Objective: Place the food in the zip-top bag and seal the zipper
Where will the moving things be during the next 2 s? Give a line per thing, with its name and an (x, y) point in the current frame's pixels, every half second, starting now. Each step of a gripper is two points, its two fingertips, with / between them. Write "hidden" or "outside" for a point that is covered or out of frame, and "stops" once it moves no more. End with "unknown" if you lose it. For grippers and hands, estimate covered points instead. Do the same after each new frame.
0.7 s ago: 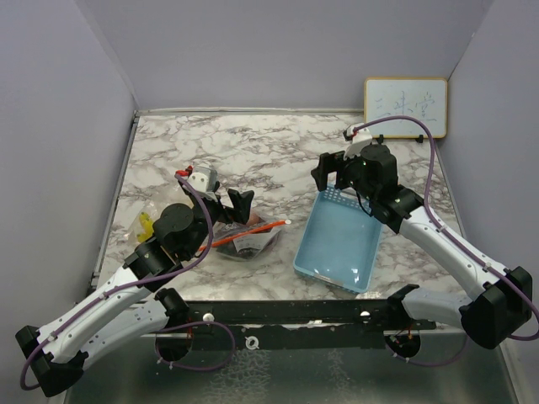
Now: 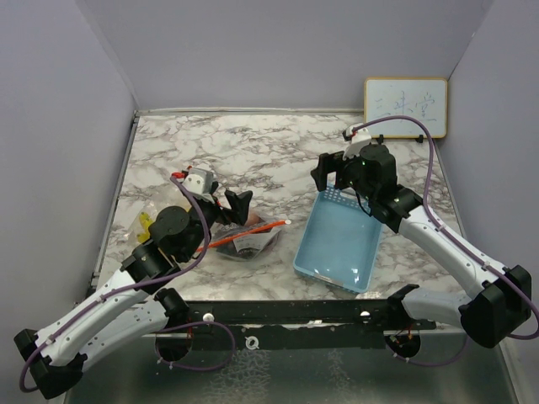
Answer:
robot's left gripper: (220, 182)/(252, 191) (219, 182)/(251, 188) (208, 182)/(240, 178) (204, 183)/(236, 177) (203, 182)/(235, 176)

